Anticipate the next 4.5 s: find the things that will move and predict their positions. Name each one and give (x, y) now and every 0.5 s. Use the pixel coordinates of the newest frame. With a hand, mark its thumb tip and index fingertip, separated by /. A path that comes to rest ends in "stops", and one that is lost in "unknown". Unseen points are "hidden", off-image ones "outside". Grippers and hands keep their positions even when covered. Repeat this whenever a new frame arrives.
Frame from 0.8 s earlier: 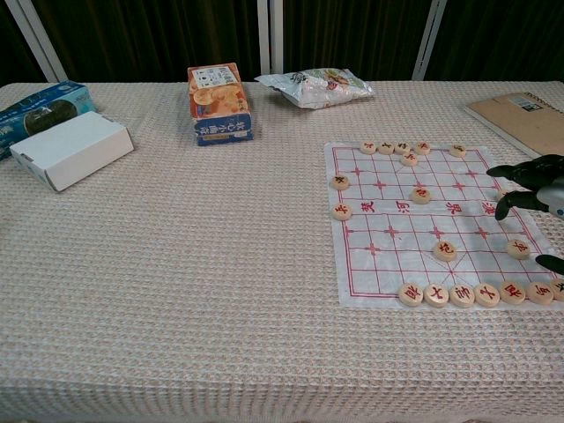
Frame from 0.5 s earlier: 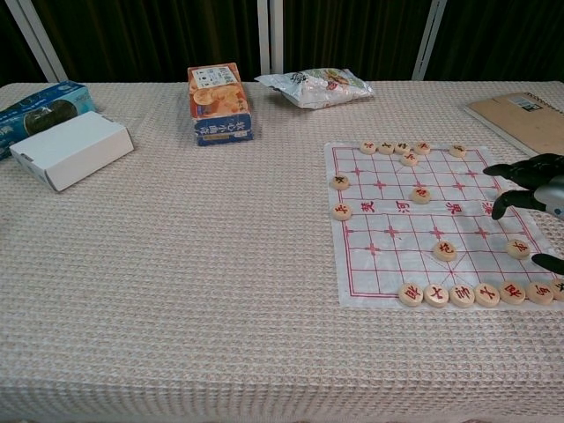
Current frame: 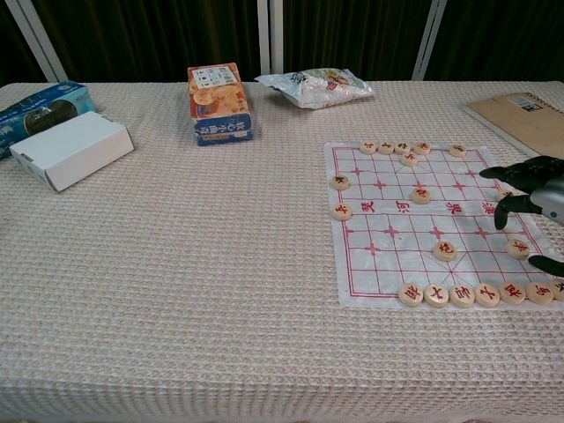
round wooden xiangqi piece with red character: (518, 249) (518, 249) (517, 247) (509, 197) (488, 152) (475, 142) (465, 143) (458, 144) stops
robot hand: (530, 259)/(500, 228) (528, 258)/(506, 234) (525, 256)/(511, 236) (516, 207)/(504, 187) (491, 162)/(485, 144) (477, 150)/(472, 134) (468, 150)/(463, 134) (466, 149)/(455, 122) (471, 147)/(449, 103) outside

